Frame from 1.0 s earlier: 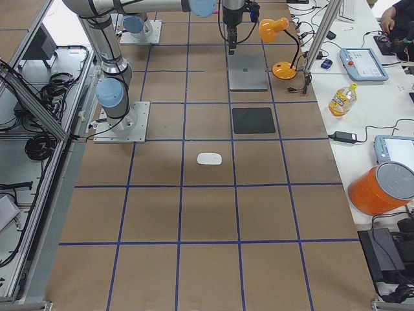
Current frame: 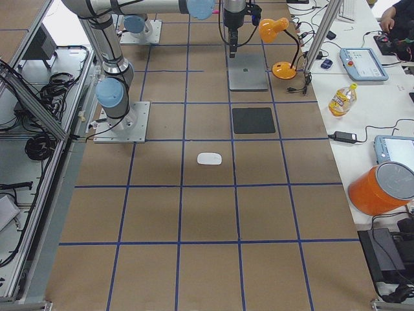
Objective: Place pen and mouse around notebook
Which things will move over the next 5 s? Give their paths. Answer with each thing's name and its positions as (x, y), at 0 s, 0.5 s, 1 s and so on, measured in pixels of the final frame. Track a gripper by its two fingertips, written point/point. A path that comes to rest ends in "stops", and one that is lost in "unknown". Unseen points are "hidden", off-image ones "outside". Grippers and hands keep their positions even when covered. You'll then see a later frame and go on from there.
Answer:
white computer mouse: (210, 159) (210, 159) (210, 159) (210, 159) (210, 159) (210, 159) (210, 159) (217, 153) (236, 140) (247, 130) (250, 122)
pink pen: hidden (210, 12) (210, 12) (210, 12) (210, 12) (210, 11) (210, 11) (210, 9) (210, 5) (209, 9) (208, 20)
left gripper: outside outside outside (212, 8)/(212, 3) (212, 12)/(212, 7) (211, 14)/(211, 10) (211, 13)/(211, 10) (211, 11)/(211, 8) (211, 7)/(211, 4) (210, 10)/(210, 8) (209, 22)/(208, 19)
right gripper: (232, 58)/(232, 51) (230, 78)/(230, 70) (225, 111)/(226, 102) (221, 144)/(221, 134) (215, 161)/(216, 150) (212, 165)/(213, 154) (211, 166)/(213, 155) (219, 161)/(220, 149) (238, 147)/(240, 136) (249, 136)/(250, 126) (252, 128)/(253, 118)

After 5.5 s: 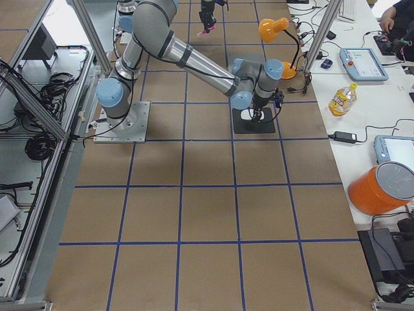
pink pen: (206, 30) hidden hidden hidden hidden (212, 69) stops
left gripper: (208, 32)/(206, 30) (209, 45)/(209, 43) (209, 58)/(212, 56) (210, 71)/(215, 70) (211, 63)/(219, 62) (213, 55)/(223, 53) outside outside outside outside outside
right gripper: (255, 121)/(255, 111) (252, 116)/(252, 107) (250, 112)/(250, 102) (247, 107)/(248, 98) (239, 89)/(239, 80) (230, 70)/(231, 62) (229, 59)/(230, 52) (236, 54)/(236, 47) (243, 50)/(243, 43) stops

